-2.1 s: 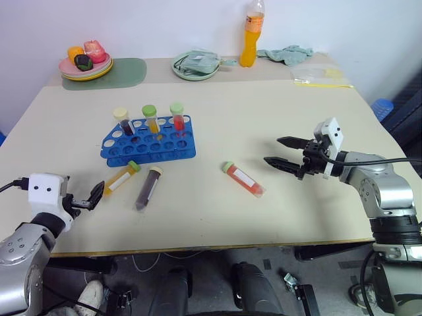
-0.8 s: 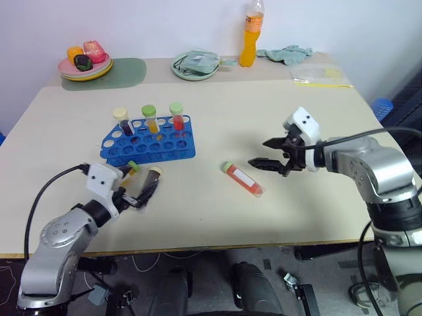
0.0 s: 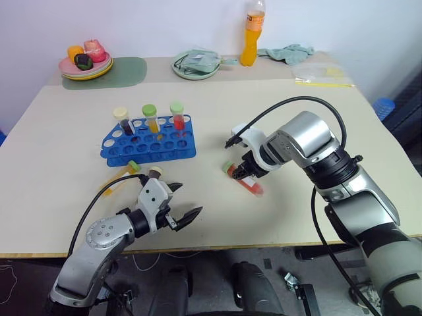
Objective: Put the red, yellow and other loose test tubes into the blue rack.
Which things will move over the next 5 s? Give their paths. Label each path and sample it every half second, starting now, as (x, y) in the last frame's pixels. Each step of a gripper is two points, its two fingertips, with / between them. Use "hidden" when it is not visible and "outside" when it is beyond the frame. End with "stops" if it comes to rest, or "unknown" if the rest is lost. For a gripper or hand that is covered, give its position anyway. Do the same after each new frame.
red test tube with light green cap: (244, 180) (188, 153) (168, 128) (171, 126) (171, 126) (172, 129) (174, 137) (171, 138) (175, 137) stops
yellow test tube with green cap: (121, 178) (115, 180) (113, 181) (113, 181) (113, 181) (113, 181) (112, 182) (109, 184) (113, 181) stops
dark purple test tube with cream cap: (148, 189) (144, 190) (143, 190) (143, 190) (143, 190) (143, 190) (142, 191) (139, 191) (136, 188) stops
left gripper: (183, 184)/(202, 207) (159, 184)/(183, 201) (136, 173)/(164, 185) (128, 167)/(158, 177) (128, 168)/(157, 179) (127, 169)/(156, 180) (125, 168)/(153, 179) (120, 172)/(142, 186) (108, 169)/(129, 183) (90, 170)/(111, 185) (105, 176)/(117, 186)
right gripper: (233, 176)/(241, 167) (183, 155)/(189, 146) (160, 125)/(170, 116) (162, 122)/(173, 115) (162, 123)/(172, 116) (160, 123)/(174, 114) (164, 134)/(186, 113) (194, 176)/(203, 144) (190, 192)/(196, 158) (186, 195)/(193, 161) (185, 194)/(191, 161)

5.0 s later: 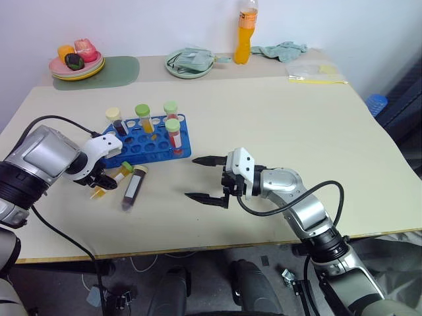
yellow test tube with green cap: (112, 180) (94, 160) (128, 112) (150, 122) (151, 128) (152, 134) (151, 137) (147, 138) (149, 137) stops
dark purple test tube with cream cap: (134, 188) (134, 188) (139, 186) (139, 186) (139, 186) (139, 186) (138, 186) (136, 187) (119, 166) (111, 138) (116, 127)
left gripper: (105, 176)/(117, 186) (86, 159)/(99, 166) (119, 114)/(137, 114) (137, 121)/(155, 122) (124, 127)/(151, 128) (112, 132)/(146, 134) (117, 159)/(146, 167) (126, 173)/(143, 182) (113, 160)/(126, 166) (102, 134)/(117, 136) (105, 124)/(122, 123)
right gripper: (185, 194)/(191, 161) (186, 192)/(194, 161) (190, 180)/(203, 154) (191, 175)/(206, 151) (191, 176)/(205, 151) (191, 177)/(205, 152) (192, 191)/(201, 162) (190, 205)/(193, 172) (190, 207)/(194, 173) (189, 205)/(193, 172) (186, 201)/(191, 169)

